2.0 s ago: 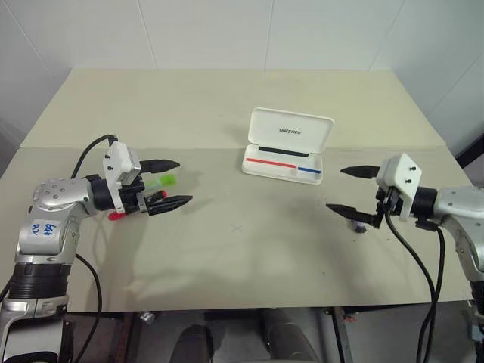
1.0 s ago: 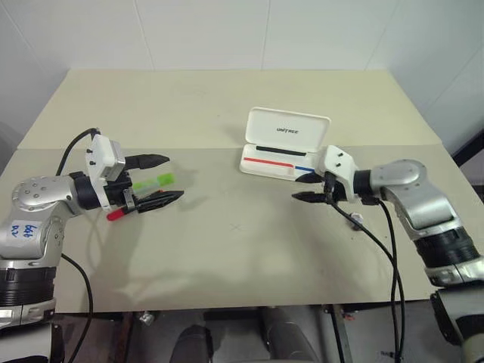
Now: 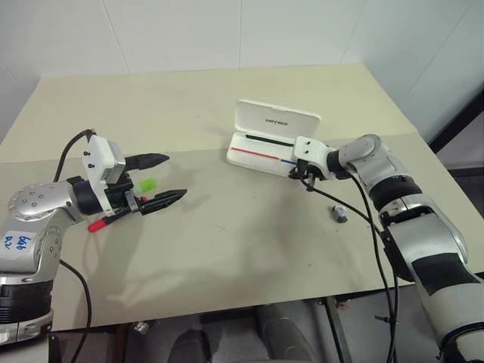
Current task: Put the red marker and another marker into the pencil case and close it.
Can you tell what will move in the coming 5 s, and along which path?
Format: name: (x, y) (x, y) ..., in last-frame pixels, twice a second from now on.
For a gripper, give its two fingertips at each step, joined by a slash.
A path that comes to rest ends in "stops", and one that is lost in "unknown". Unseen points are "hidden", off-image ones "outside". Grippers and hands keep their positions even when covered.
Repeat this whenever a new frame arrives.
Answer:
white pencil case: (273, 140) (245, 148) (248, 191) (247, 203) (247, 201) (247, 201) (247, 201) (247, 201) (248, 202) stops
red and black marker: (118, 214) (114, 216) (125, 211) (126, 209) (126, 209) (126, 209) (126, 209) (126, 209) (126, 209) (129, 208) (131, 207)
green highlighter: (130, 191) (127, 192) (138, 189) (140, 188) (140, 188) (140, 188) (140, 188) (140, 188) (140, 188) (144, 192) (146, 191)
small gray eraser: (340, 214) (338, 214) (346, 218) hidden hidden hidden (346, 218) (347, 218) (348, 219) (350, 220) (352, 221)
left gripper: (169, 157)/(187, 191) (170, 157)/(188, 192) (168, 174)/(185, 208) (173, 178)/(188, 212) (173, 176)/(189, 209) (175, 174)/(190, 208) (166, 180)/(180, 215) (140, 189)/(153, 219) (131, 192)/(140, 215) (129, 203)/(132, 213) (130, 203)/(134, 211)
right gripper: (290, 172)/(288, 176) (273, 182)/(272, 187) (282, 223)/(282, 228) (281, 233)/(281, 238) (280, 232)/(280, 237) (276, 226)/(279, 240) (269, 202)/(272, 226) (272, 170)/(271, 209) (278, 157)/(272, 198) (282, 146)/(272, 189) (283, 144)/(272, 188)

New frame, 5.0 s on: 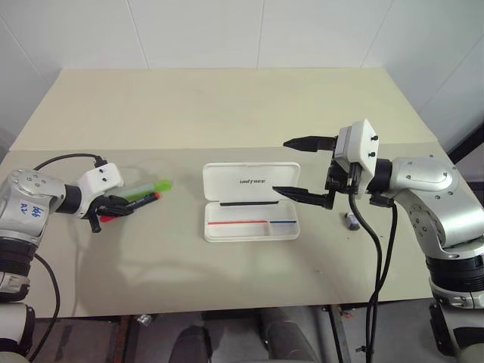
red and black marker: (131, 207) (141, 203) (203, 201) (239, 199) (256, 209) (254, 214) stops
green highlighter: (146, 191) (146, 191) hidden hidden (151, 188) (151, 188) (151, 188) (151, 188) (151, 188) (152, 185) (152, 182)
left gripper: (130, 203)/(134, 211) (142, 198)/(144, 207) (204, 195)/(203, 206) (237, 194)/(237, 204) (254, 204)/(255, 215) (265, 193)/(258, 219) (231, 180)/(226, 211) (188, 172)/(187, 202) (156, 164)/(159, 193) stops
right gripper: (283, 144)/(272, 188) (287, 144)/(275, 186) (310, 147)/(296, 185) (304, 165)/(293, 212) (307, 160)/(292, 206) (302, 155)/(287, 200) (293, 151)/(280, 198) (283, 148)/(273, 195) (276, 146)/(268, 194) stops

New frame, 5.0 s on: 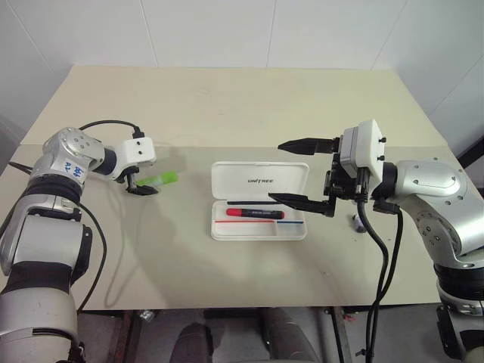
green highlighter: (152, 182) (153, 184) (167, 192) (189, 205) (211, 217) (241, 216) (244, 223) (249, 228) stops
left gripper: (154, 164)/(158, 191) (157, 175)/(159, 189) (171, 185)/(172, 197) (194, 197)/(193, 211) (216, 210)/(213, 225) (245, 209)/(244, 222) (247, 216)/(245, 231) (252, 216)/(248, 237) (258, 198)/(254, 231) (230, 175)/(223, 211) (213, 156)/(209, 193)
right gripper: (278, 147)/(268, 194) (279, 144)/(268, 191) (290, 150)/(277, 194) (307, 161)/(293, 201) (324, 172)/(309, 209) (328, 179)/(311, 216) (328, 181)/(309, 216) (329, 178)/(309, 214) (331, 180)/(311, 214) (371, 200)/(346, 224) (363, 205)/(340, 225)

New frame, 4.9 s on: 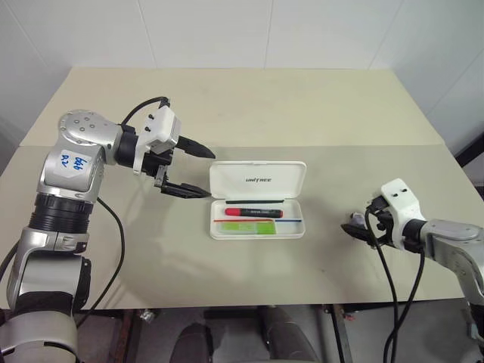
white pencil case: (258, 200) (258, 200) (258, 200) (258, 200) (258, 200) (258, 200) (258, 200) (258, 200) (258, 200) (258, 213) (259, 218)
small gray eraser: (358, 222) (352, 222) (319, 222) (285, 222) (290, 224) (287, 228) (287, 228) (287, 228) (287, 228) (287, 228) hidden
left gripper: (216, 157)/(211, 194) (202, 150)/(200, 190) (202, 159)/(200, 198) (203, 168)/(200, 206) (202, 167)/(199, 205) (199, 165)/(197, 202) (189, 159)/(190, 191) (191, 163)/(190, 171) (210, 162)/(209, 165) (235, 185)/(233, 188) (248, 217)/(247, 220)
right gripper: (367, 203)/(340, 225) (349, 214)/(340, 222) (314, 215)/(308, 224) (278, 216)/(276, 226) (281, 215)/(280, 230) (279, 197)/(279, 233) (296, 167)/(292, 208) (310, 156)/(302, 196) (309, 151)/(299, 189) (304, 153)/(293, 189) (300, 157)/(287, 192)

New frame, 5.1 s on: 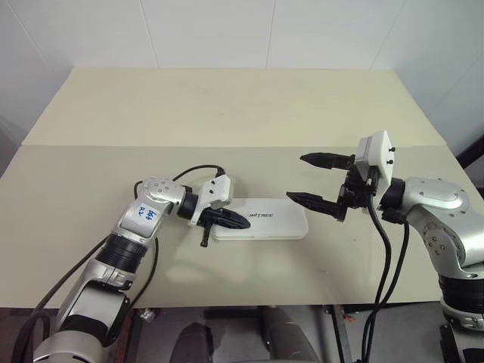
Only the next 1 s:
left gripper: (250, 224)/(249, 226) (221, 203)/(224, 216) (182, 176)/(191, 203)
right gripper: (299, 157)/(286, 193) (314, 160)/(300, 196) (332, 163)/(319, 199)

